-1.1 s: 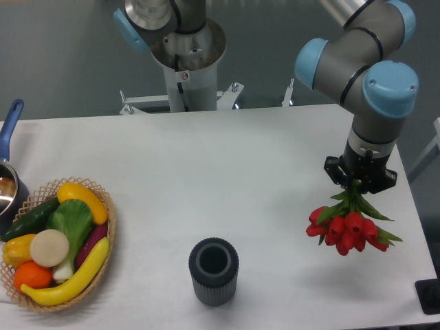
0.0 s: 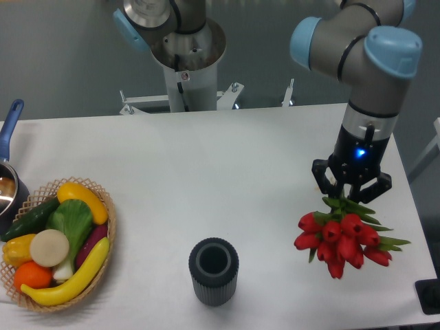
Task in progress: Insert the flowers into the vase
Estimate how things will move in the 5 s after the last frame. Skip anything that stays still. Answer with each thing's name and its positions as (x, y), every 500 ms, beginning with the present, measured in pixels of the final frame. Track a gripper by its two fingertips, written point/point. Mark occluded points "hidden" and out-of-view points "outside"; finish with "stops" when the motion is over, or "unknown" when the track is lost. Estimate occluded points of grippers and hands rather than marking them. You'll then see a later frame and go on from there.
red tulip bouquet: (345, 235) (293, 251) (241, 266) (200, 280) (193, 286) (187, 287) (190, 278) (197, 266) (206, 248) (207, 235) (202, 226)
gripper: (335, 212)/(335, 212) (296, 243)/(296, 243) (228, 269)/(228, 269) (202, 292)/(202, 292) (195, 295)/(195, 295) (185, 292)/(185, 292) (194, 277)/(193, 276) (204, 275)/(193, 265) (221, 265)/(195, 244) (234, 246)/(195, 218) (234, 233)/(194, 206)

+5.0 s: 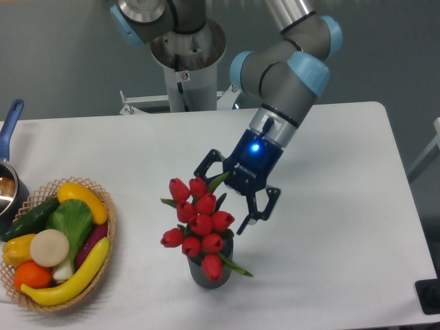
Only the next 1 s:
red tulip bouquet: (202, 226) (217, 221) (216, 230)
gripper: (234, 233)/(194, 206) (250, 223)/(211, 200) (270, 218)/(230, 201)

